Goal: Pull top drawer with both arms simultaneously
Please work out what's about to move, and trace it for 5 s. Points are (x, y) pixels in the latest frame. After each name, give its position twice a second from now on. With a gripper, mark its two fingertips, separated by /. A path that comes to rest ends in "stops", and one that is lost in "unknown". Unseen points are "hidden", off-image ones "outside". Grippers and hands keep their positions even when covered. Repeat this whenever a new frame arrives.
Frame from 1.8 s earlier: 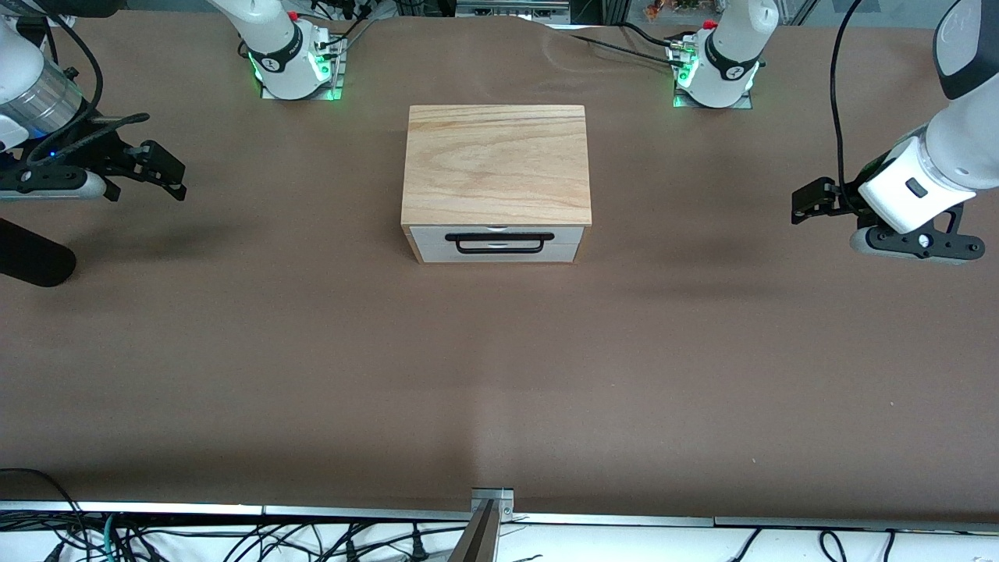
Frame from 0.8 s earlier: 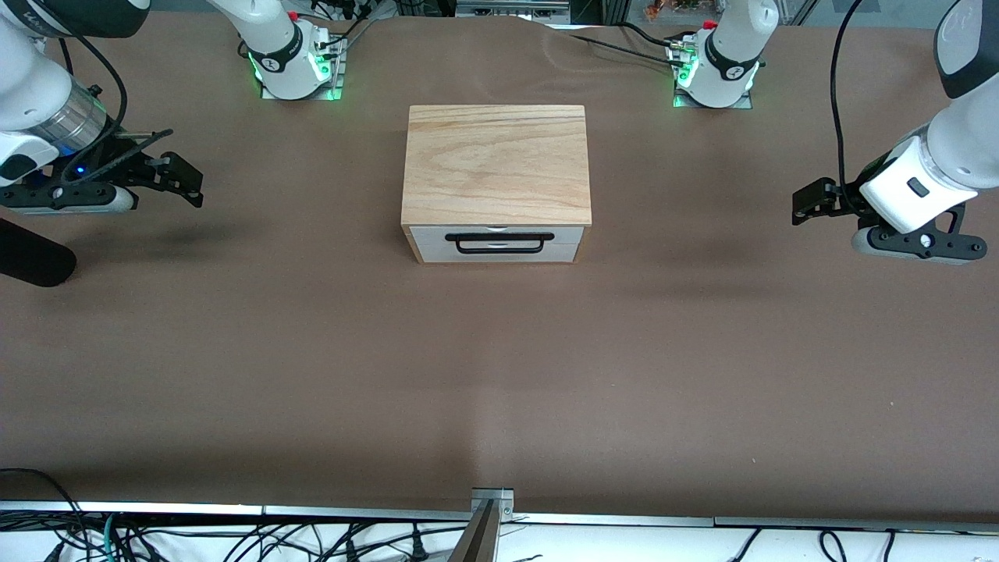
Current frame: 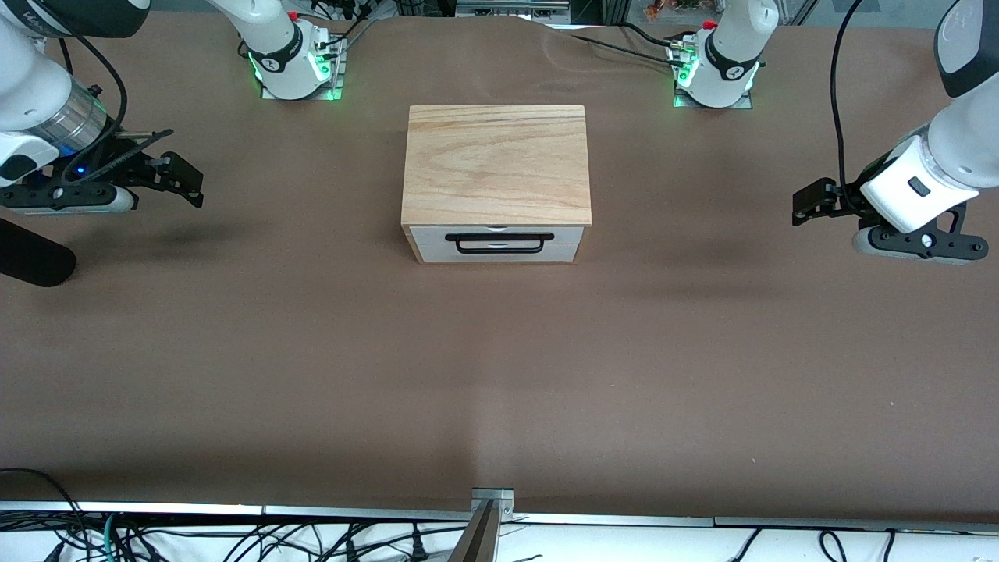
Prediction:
robot's left gripper: (796, 219)/(856, 226) (796, 219)/(856, 226) (795, 219)/(856, 226) (789, 220)/(849, 228) (714, 242)/(761, 252) (611, 260)/(649, 271) (566, 266)/(592, 282) (549, 265)/(564, 286) (547, 247)/(553, 272) (544, 243)/(547, 268) (533, 244)/(534, 255)
robot's right gripper: (138, 205)/(197, 203) (164, 210)/(218, 208) (226, 233)/(269, 231) (284, 245)/(318, 242) (340, 257)/(366, 250) (384, 250)/(409, 245) (418, 256)/(443, 251) (449, 256)/(475, 250) (459, 253)/(476, 250) stops

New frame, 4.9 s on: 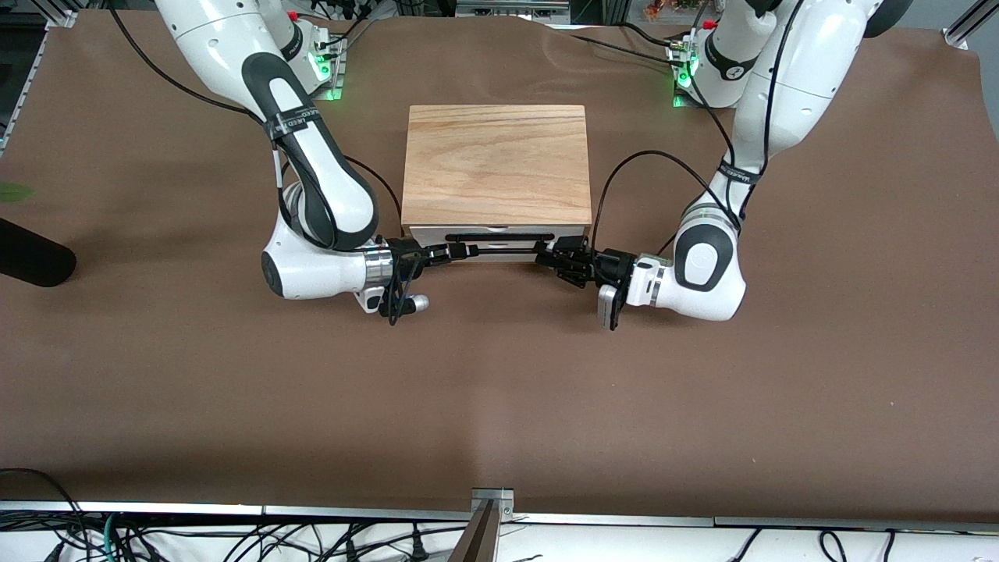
wooden drawer with white front and black handle: (496, 190) (496, 190) (496, 194) (496, 202) (495, 215) (495, 232) (495, 250) (495, 264) stops
robot's left gripper: (535, 246)/(536, 258) (531, 243)/(532, 251) (531, 244)/(532, 249) (531, 251)/(532, 256) (528, 271)/(529, 275) (527, 284)/(529, 289) (530, 314)/(532, 318) (530, 322)/(532, 326) (532, 328)/(542, 343) (552, 329)/(567, 350) (613, 327)/(640, 360)
robot's right gripper: (465, 253)/(476, 251) (465, 253)/(476, 251) (465, 253)/(475, 250) (465, 259)/(475, 257) (462, 278)/(473, 275) (459, 308)/(467, 306) (464, 327)/(465, 327) (444, 346)/(456, 346) (362, 373)/(390, 377) (266, 366)/(302, 368) (181, 337)/(232, 339)

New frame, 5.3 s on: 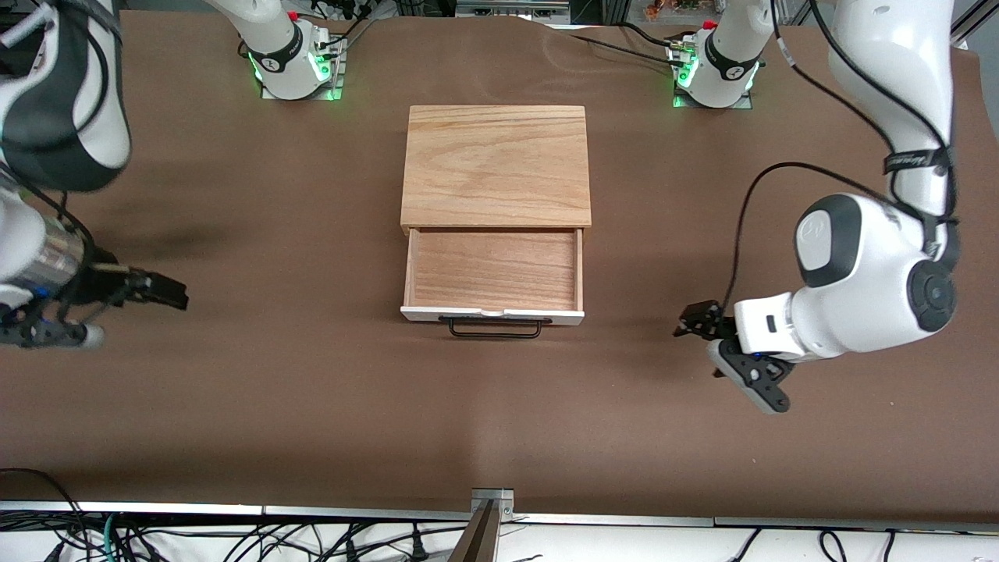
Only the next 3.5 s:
robot's left gripper: (680, 332)/(717, 369) (772, 331)/(825, 371) (820, 289)/(882, 309) (803, 257)/(865, 263) (799, 232)/(861, 243) (794, 222)/(856, 235) (803, 224)/(865, 236) (806, 225)/(867, 237)
robot's right gripper: (124, 297)/(181, 300) (101, 226)/(159, 229) (105, 225)/(162, 227) (81, 217)/(138, 224) (86, 215)/(143, 221) (107, 210)/(165, 212) (127, 203)/(184, 202) (129, 209)/(189, 206)

